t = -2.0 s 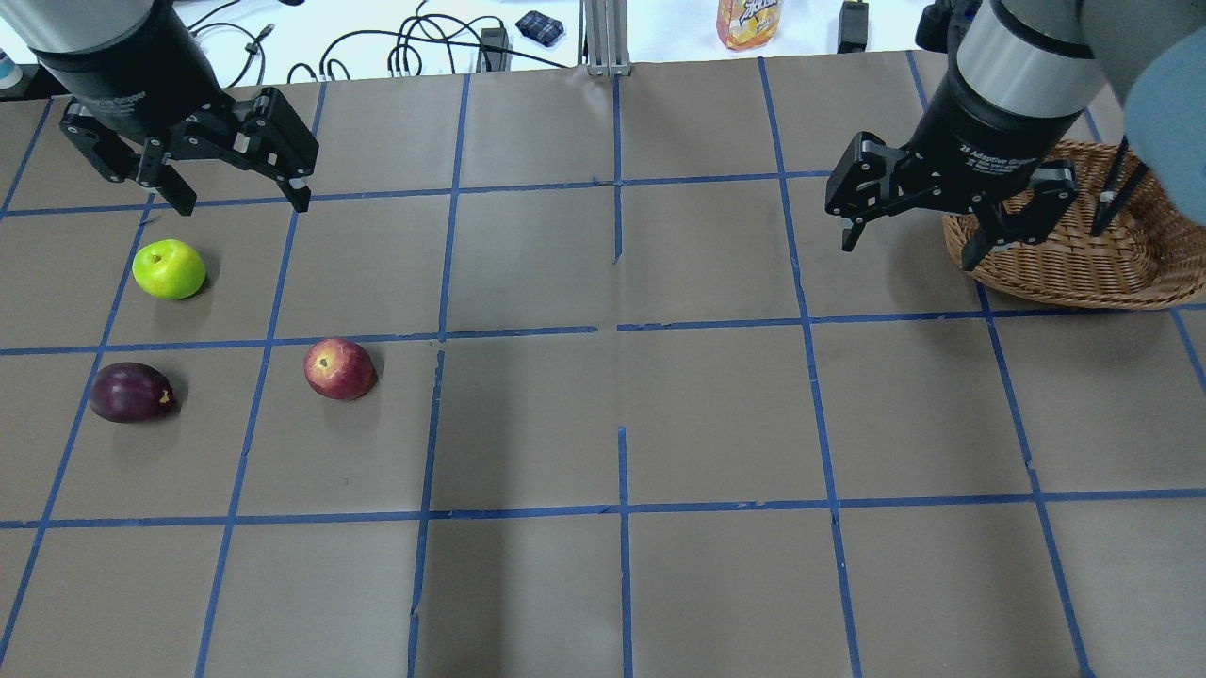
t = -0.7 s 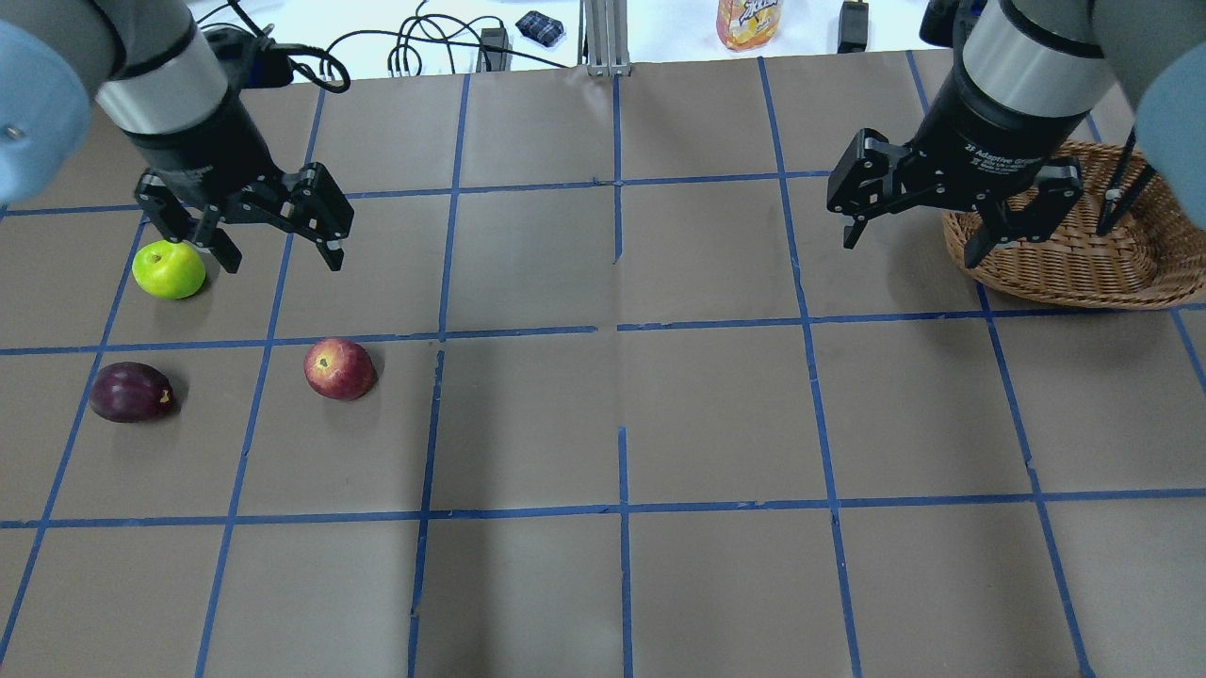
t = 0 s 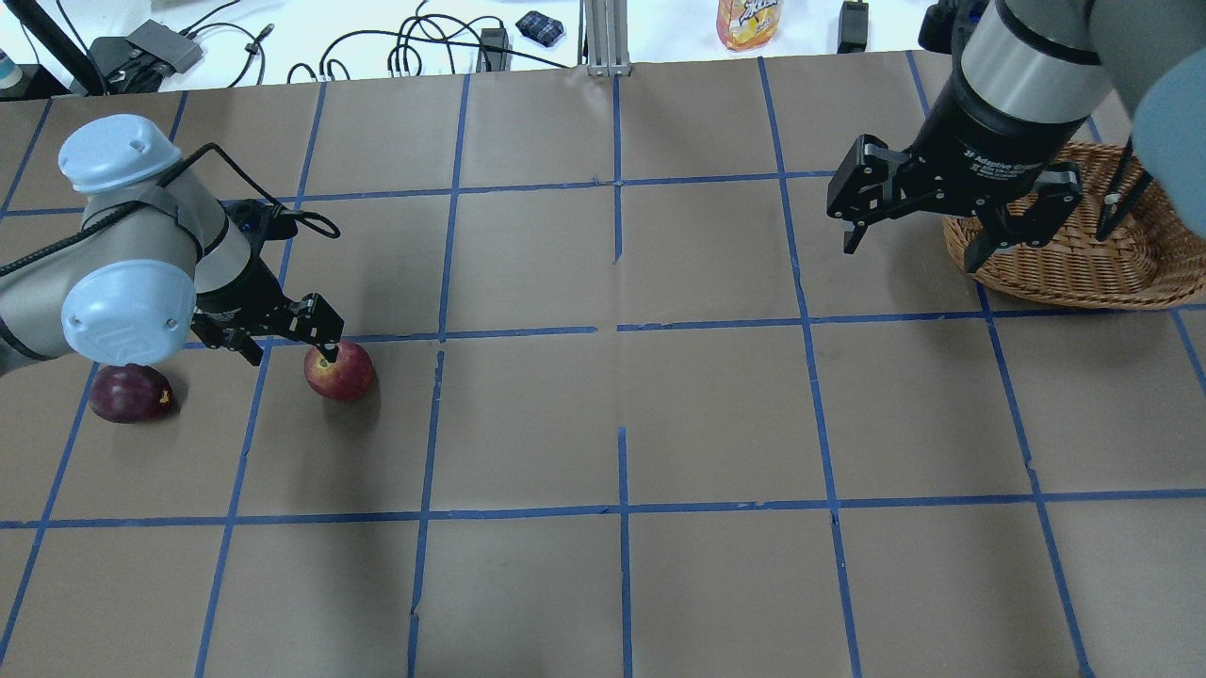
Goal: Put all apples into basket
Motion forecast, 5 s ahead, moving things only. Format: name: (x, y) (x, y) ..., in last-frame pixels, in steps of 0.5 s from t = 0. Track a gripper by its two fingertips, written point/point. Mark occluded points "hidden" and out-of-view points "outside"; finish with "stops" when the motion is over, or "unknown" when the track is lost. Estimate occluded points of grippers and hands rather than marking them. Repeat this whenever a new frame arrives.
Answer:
red apple: (339, 369) (339, 369) (339, 369) (338, 363) (382, 351) (506, 336) (592, 326) (614, 324) stops
robot's left gripper: (265, 359)/(335, 356) (285, 368)/(349, 363) (303, 374)/(365, 367) (314, 377)/(369, 371) (330, 342)/(380, 333) (470, 332)/(522, 318) (580, 337)/(634, 320) (597, 337)/(651, 319) (582, 297)/(646, 273) (403, 246)/(474, 228) (167, 313)/(234, 307)
robot's right gripper: (852, 246)/(961, 263) (851, 245)/(961, 263) (858, 246)/(970, 264) (859, 243)/(970, 261) (859, 244)/(970, 261) (861, 244)/(972, 262) (873, 243)/(982, 262) (890, 232)/(993, 254) (871, 225)/(966, 246) (820, 224)/(907, 240) (714, 242)/(794, 253)

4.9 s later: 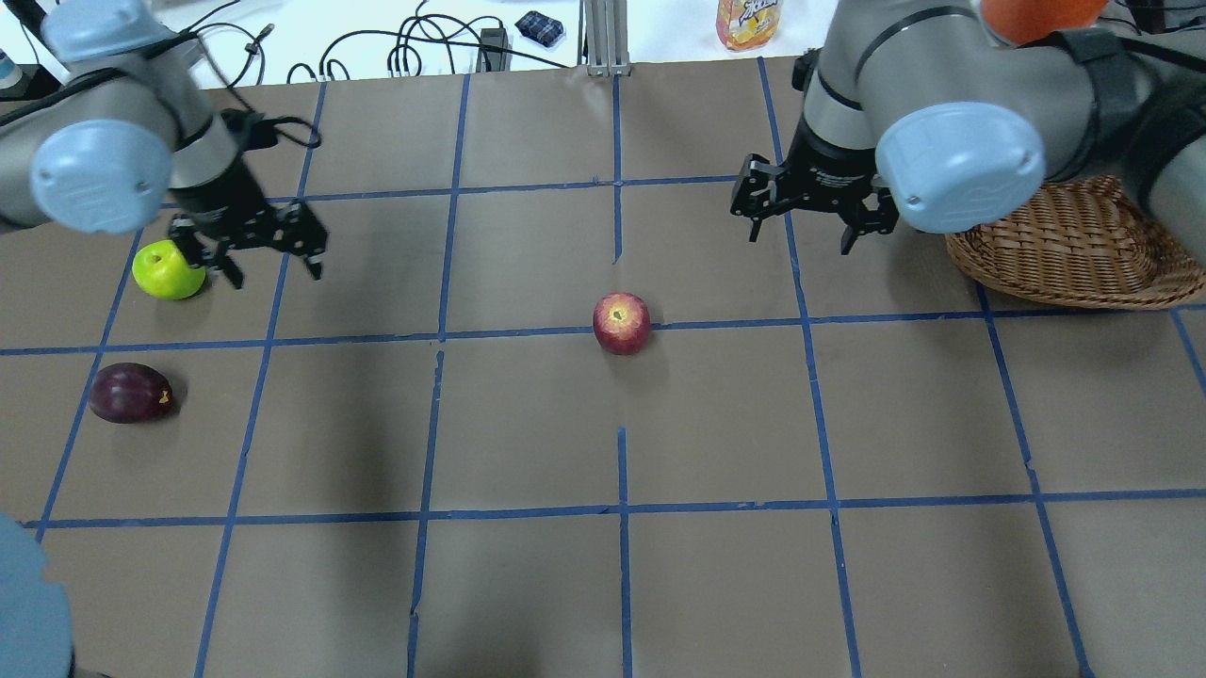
red apple: (622, 322) (622, 322) (619, 322) (617, 322) (615, 320) (629, 299) (693, 250) (922, 213) (1055, 197) (1048, 194) (1040, 192)
dark purple apple: (132, 392) (132, 392) (129, 392) (126, 393) (122, 394) (120, 392) (116, 390) (114, 390) (173, 369) (310, 322) (447, 275)
robot's left gripper: (207, 298)/(277, 291) (94, 368)/(155, 365) (94, 401)/(152, 399) (99, 404)/(156, 402) (90, 401)/(148, 400) (89, 400)/(147, 399) (81, 394)/(139, 395) (77, 391)/(135, 393) (85, 387)/(139, 390) (164, 313)/(221, 319) (372, 253)/(435, 246)
robot's right gripper: (737, 239)/(819, 250) (631, 262)/(703, 270) (601, 287)/(670, 298) (586, 306)/(652, 316) (585, 314)/(649, 323) (592, 309)/(646, 317) (656, 242)/(716, 253) (888, 185)/(953, 190) (1059, 197)/(1123, 191) (1040, 206)/(1098, 202) (1014, 206)/(1068, 204)

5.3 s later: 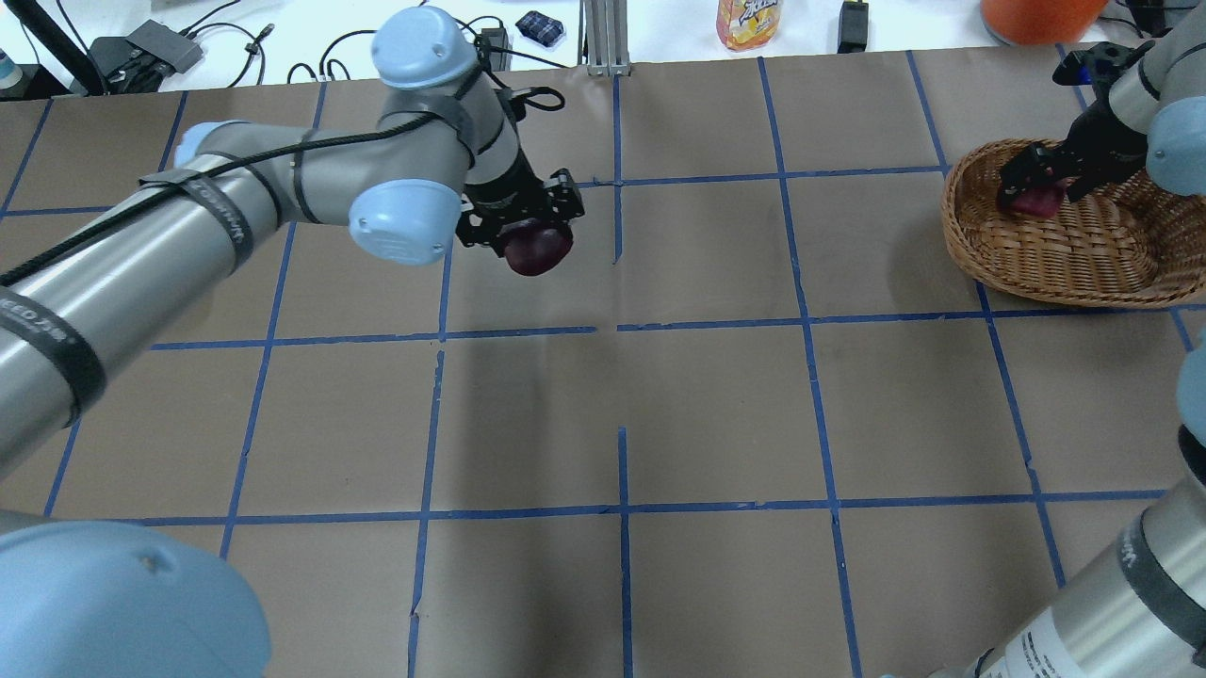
red apple: (1035, 190) (1064, 185) (1093, 186) (1093, 186) (1093, 186) hidden (1093, 186) stops
dark purple apple: (535, 245) (593, 273) (622, 299) stops
robot's left gripper: (502, 252)/(563, 235) (585, 288)/(646, 271) (590, 305)/(652, 290) (557, 274)/(624, 255) (377, 215)/(448, 200) (180, 233)/(254, 231) (94, 259)/(163, 262) (104, 258)/(168, 261) (124, 258)/(185, 259) (138, 267)/(197, 267) (144, 274)/(202, 274)
robot's right gripper: (1006, 197)/(1070, 194) (1010, 189)/(1076, 186) (1006, 182)/(1077, 178) (945, 174)/(1021, 172) (839, 177)/(917, 184) (691, 197)/(761, 211) (607, 241)/(671, 261) (595, 259)/(660, 275) (595, 271)/(661, 277) (595, 282)/(660, 284) (603, 298)/(664, 294)

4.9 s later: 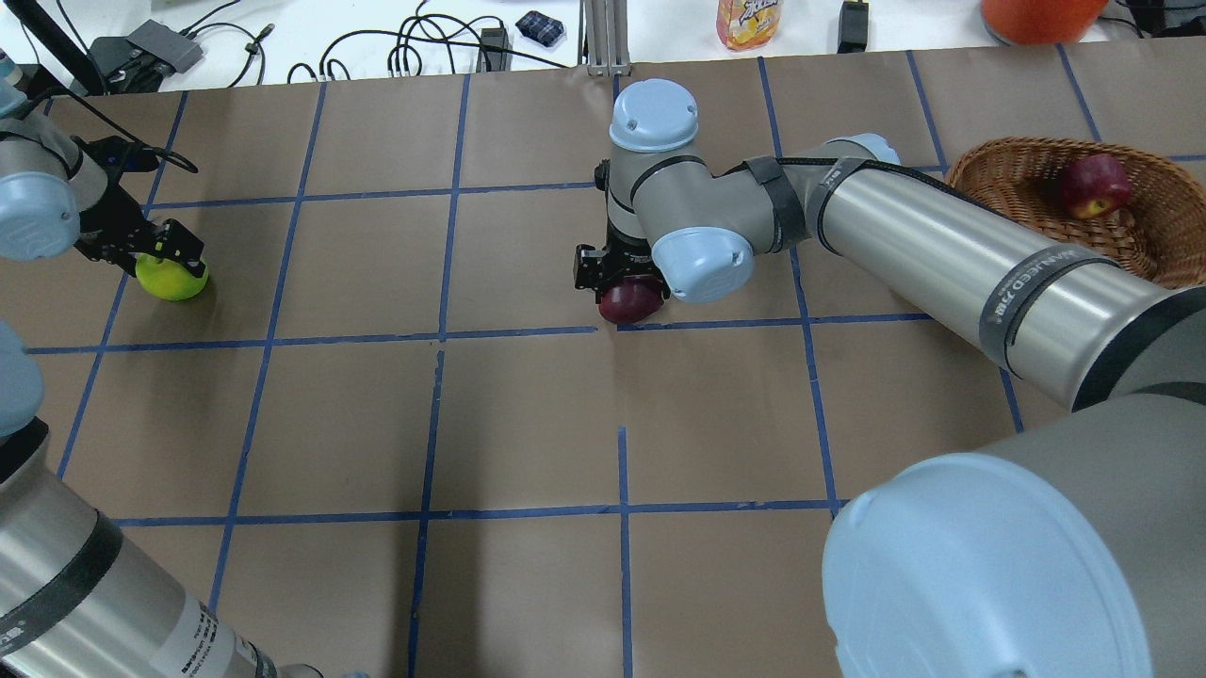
dark purple apple: (627, 294) (631, 292) (686, 231) (928, 178) (1074, 196) (1102, 209) (1117, 233) (1112, 249) (1110, 252) (1110, 252) hidden
green apple: (171, 269) (173, 269) (237, 215) (423, 197) (556, 241) (605, 285) stops
robot's left gripper: (142, 273)/(201, 273) (149, 273)/(203, 274) (214, 214)/(269, 217) (397, 197)/(458, 196) (535, 239)/(598, 235) (581, 294)/(639, 287) (585, 304)/(647, 296) (558, 274)/(626, 262) (402, 199)/(482, 191) (276, 152)/(376, 150) (241, 187)/(343, 181)
robot's right gripper: (602, 297)/(664, 293) (604, 291)/(663, 287) (657, 229)/(722, 230) (905, 168)/(978, 171) (1055, 194)/(1127, 190) (1084, 207)/(1152, 197) (1109, 229)/(1176, 219) (1114, 227)/(1187, 214) (1023, 185)/(1102, 178) (797, 176)/(872, 192) (635, 227)/(702, 249)

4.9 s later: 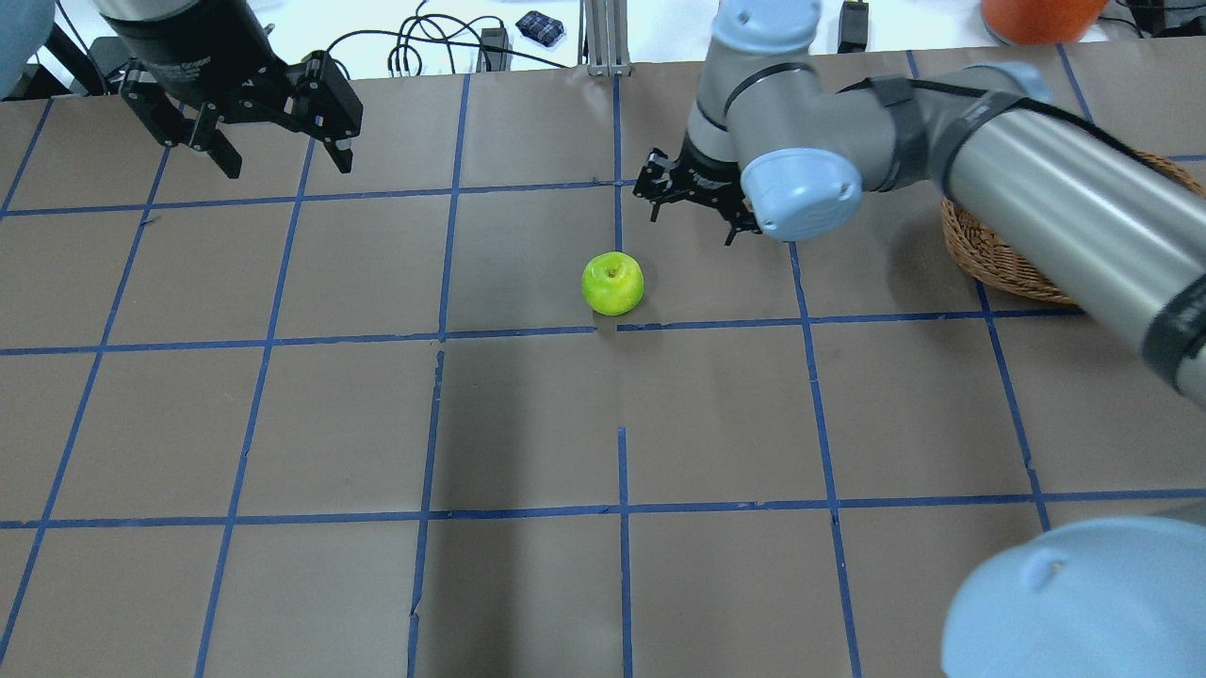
green apple: (612, 284) (612, 284) (612, 284) (610, 284) (614, 274) (707, 188) (891, 146) (1059, 166) (1056, 181) (1045, 208) (1035, 247)
robot's left gripper: (244, 171)/(345, 166) (249, 200)/(348, 190) (235, 199)/(335, 190) stops
robot's right gripper: (661, 216)/(729, 238) (593, 245)/(656, 267) (580, 265)/(642, 284) (583, 276)/(645, 293) (582, 261)/(639, 278) (669, 186)/(736, 197) (872, 144)/(946, 140) (1023, 166)/(1095, 157) (1025, 183)/(1093, 178) (1019, 186)/(1092, 185) (1031, 152)/(1117, 153)

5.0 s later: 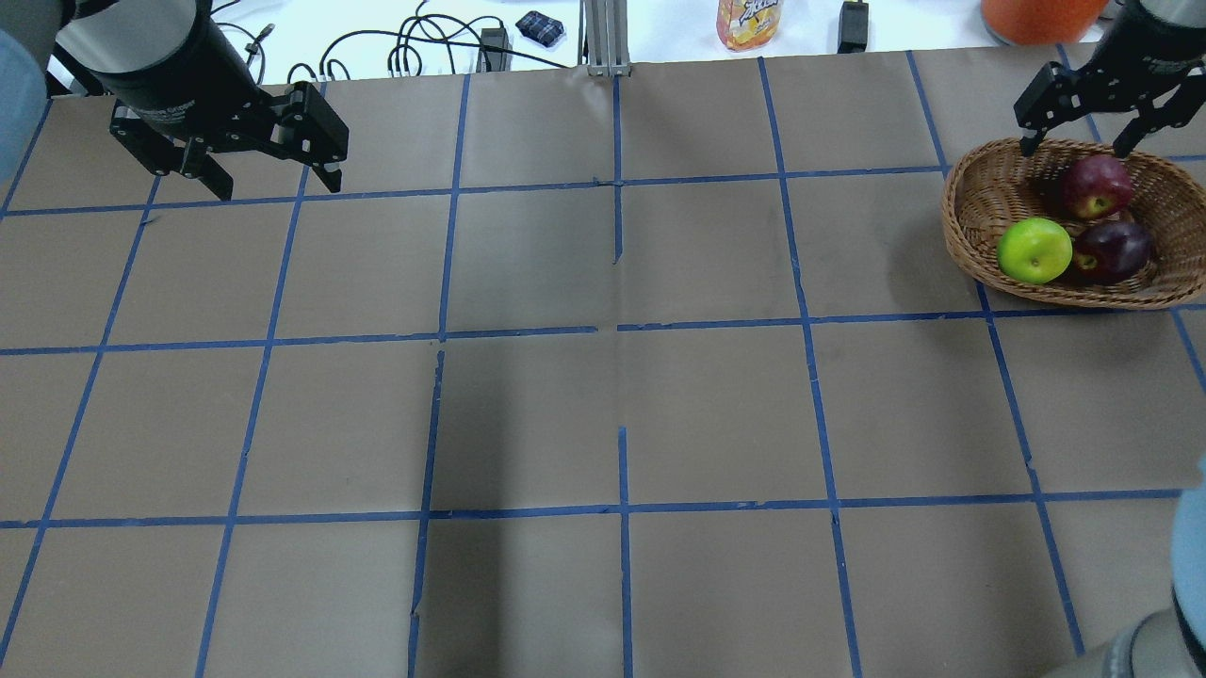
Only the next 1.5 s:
robot's right gripper: (1027, 149)/(1114, 150) (919, 141)/(1020, 144) (854, 198)/(959, 198) (848, 227)/(951, 230)

